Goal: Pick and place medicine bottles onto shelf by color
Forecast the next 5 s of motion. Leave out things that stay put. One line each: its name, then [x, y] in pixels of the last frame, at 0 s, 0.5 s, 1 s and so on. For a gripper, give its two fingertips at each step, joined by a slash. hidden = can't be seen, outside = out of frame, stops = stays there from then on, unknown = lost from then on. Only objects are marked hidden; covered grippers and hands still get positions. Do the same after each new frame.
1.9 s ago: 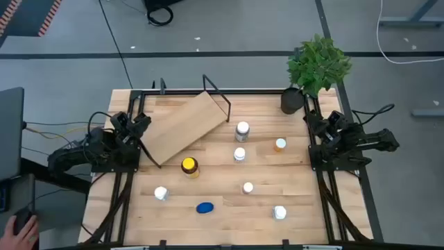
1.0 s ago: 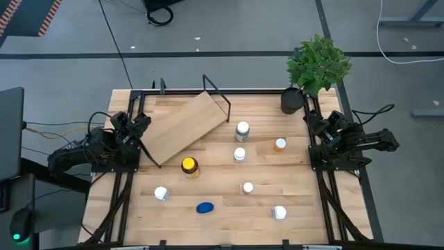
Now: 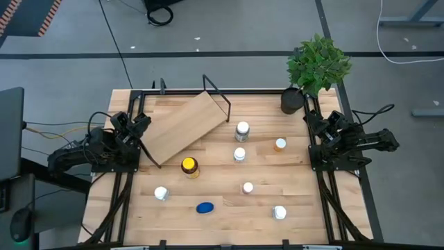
robot's left gripper: [150, 118]/[149, 119] [150, 118]/[149, 119] [150, 115]/[149, 116] [149, 115]/[148, 115] [155, 113]/[153, 114] [171, 95]/[174, 103] [193, 108]/[195, 117] [194, 121]/[194, 132] [195, 142]/[192, 155] [192, 155]/[188, 170] [193, 159]/[191, 173]
robot's right gripper: [307, 113]/[307, 113] [307, 113]/[307, 113] [307, 113]/[307, 113] [307, 113]/[307, 113] [306, 108]/[306, 108] [306, 108]/[306, 108] [322, 98]/[322, 98] [301, 91]/[301, 90] [255, 96]/[259, 93] [244, 102]/[251, 96] [253, 108]/[260, 99]

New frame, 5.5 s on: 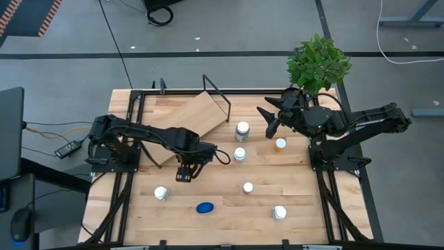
brown bottle with yellow cap: hidden hidden hidden hidden [180, 164] [181, 165] [182, 165] [182, 165] [181, 165] [175, 153] [166, 133]
robot's left gripper: [191, 158]/[189, 172] [192, 157]/[189, 170] [190, 158]/[188, 168] [184, 161]/[183, 168] [180, 148]/[181, 165] [176, 155]/[178, 170] [179, 154]/[181, 169] [178, 156]/[180, 170] [177, 158]/[179, 168] [175, 150]/[177, 160] [166, 127]/[170, 136]

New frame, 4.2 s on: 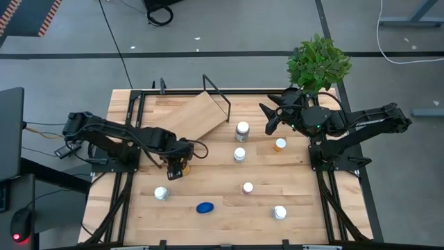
brown bottle with yellow cap: [181, 165] [172, 145] [163, 127] [155, 129] [151, 127] stops
robot's left gripper: [177, 158]/[179, 167] [172, 141]/[175, 151] [157, 122]/[162, 130] [148, 119]/[154, 126] [144, 120]/[151, 127] [142, 119]/[150, 127] [145, 112]/[154, 121] [158, 135]/[161, 147] [152, 164]/[161, 175] [147, 193]/[161, 200] [154, 186]/[165, 193]
robot's right gripper: [260, 103]/[268, 96] [260, 103]/[268, 96] [260, 104]/[268, 96] [260, 101]/[269, 94] [260, 101]/[269, 94] [260, 101]/[269, 94] [260, 101]/[269, 94] [263, 97]/[272, 91] [259, 115]/[266, 110] [261, 128]/[267, 121] [260, 127]/[267, 121]

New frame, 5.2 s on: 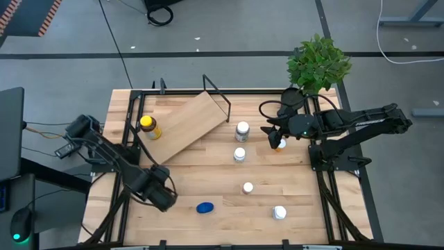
robot's left gripper: [156, 189]/[165, 195] [153, 189]/[164, 195] [157, 191]/[167, 198] [166, 199]/[172, 204] [180, 169]/[185, 175] [172, 146]/[173, 154] [168, 147]/[166, 155] [162, 141]/[159, 149] [162, 139]/[159, 148] [159, 139]/[156, 149] [175, 139]/[174, 151]

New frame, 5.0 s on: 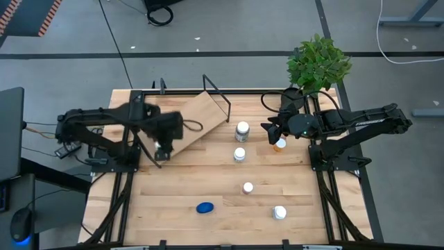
bottle with blue oval lid: [205, 208] [205, 208] hidden hidden hidden hidden hidden hidden [171, 118] stops
robot's left gripper: [175, 139]/[174, 151] [199, 183]/[198, 196] [202, 200]/[204, 218] [204, 198]/[206, 217] [204, 201]/[207, 215] [211, 197]/[213, 206] [197, 156]/[198, 164] [177, 126]/[181, 134] [170, 116]/[173, 123] [170, 113]/[174, 119] [169, 111]/[174, 120]
robot's right gripper: [261, 124]/[267, 119] [260, 129]/[266, 123] [260, 139]/[265, 132] [261, 142]/[265, 135] [261, 141]/[266, 134] [261, 141]/[266, 133] [261, 142]/[266, 135] [261, 139]/[266, 132] stops

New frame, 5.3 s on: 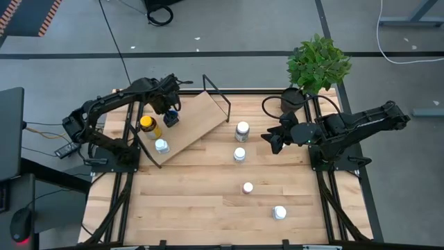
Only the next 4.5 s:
white bottle with dark blue label: [239, 155] [239, 155] [239, 155] [239, 155] [239, 155] [240, 155] [239, 154] [221, 148] [198, 143] [180, 135]
robot's left gripper: [167, 111]/[173, 120] [186, 97]/[192, 107] [221, 124]/[226, 138] [240, 143]/[244, 157] [238, 145]/[243, 159] [241, 147]/[246, 161] [240, 150]/[243, 158] [220, 144]/[224, 152] [197, 138]/[201, 146] [180, 130]/[185, 137]
robot's right gripper: [261, 135]/[267, 130] [261, 136]/[267, 130] [261, 142]/[266, 136] [266, 152]/[269, 145] [267, 151]/[270, 145] [266, 151]/[270, 145] [266, 151]/[270, 145] [266, 150]/[270, 143] [266, 146]/[270, 139] [266, 145]/[270, 139]

